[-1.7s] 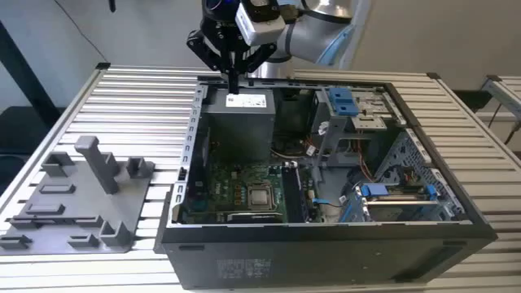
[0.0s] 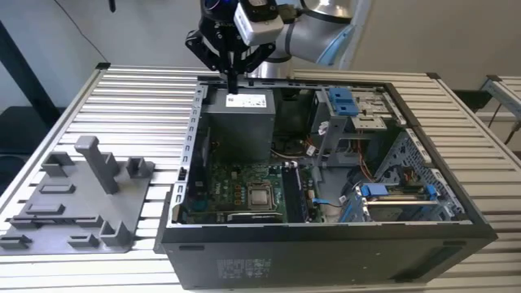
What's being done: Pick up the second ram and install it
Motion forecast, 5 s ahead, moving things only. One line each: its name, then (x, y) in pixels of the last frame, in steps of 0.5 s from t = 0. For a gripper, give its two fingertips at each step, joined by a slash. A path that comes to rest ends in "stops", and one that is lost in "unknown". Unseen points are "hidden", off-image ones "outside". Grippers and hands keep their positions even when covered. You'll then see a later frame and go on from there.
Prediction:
gripper: (234, 90)/(234, 89) (231, 90)/(231, 90) (227, 90)/(227, 90) (223, 90)/(222, 90) (216, 90)/(216, 90) (211, 90)/(211, 90) (206, 90)/(206, 90) (202, 90)/(202, 90) (194, 90)/(194, 90) (186, 89)/(185, 89) (178, 89)/(177, 89)

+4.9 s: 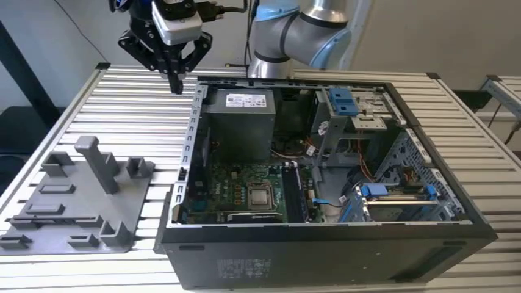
gripper: (179, 89)/(179, 89) (171, 89)/(171, 89) (163, 89)/(162, 89) (153, 89)/(153, 89) (145, 89)/(144, 89) (136, 89)/(135, 89) (128, 89)/(127, 89) (120, 89)/(119, 89) (111, 89)/(111, 89) (103, 89)/(102, 89) (94, 89)/(94, 89)

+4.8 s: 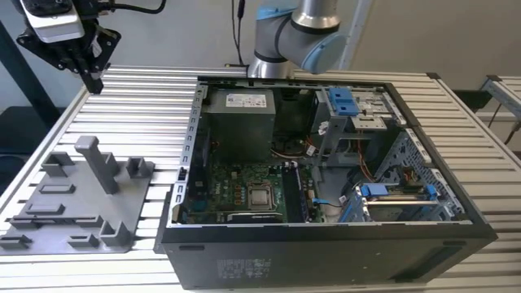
gripper: (97, 89)/(97, 89) (89, 89)/(88, 89) (79, 89)/(78, 89) (68, 89)/(67, 89) (57, 90)/(57, 90) (48, 90)/(48, 90) (40, 90)/(40, 90) (39, 91)/(38, 91) (37, 94)/(36, 94) (32, 100)/(32, 100) (27, 109)/(26, 109)

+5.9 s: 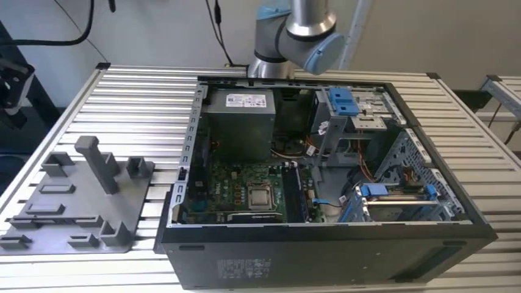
gripper: (17, 123)/(17, 123) (12, 132)/(12, 132) (8, 139)/(7, 139) (5, 145)/(4, 145) stops

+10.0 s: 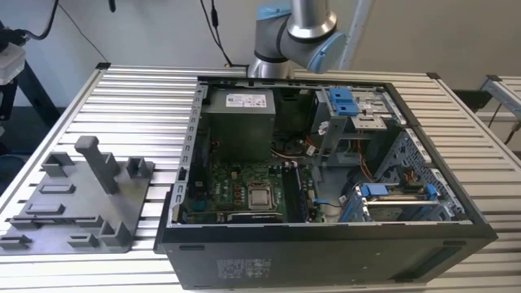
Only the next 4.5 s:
gripper: outside (0, 152)/outside (0, 152)/outside (1, 153)/(0, 153) (1, 154)/(1, 154) (2, 155)/(1, 155) (2, 156)/(2, 156) stops

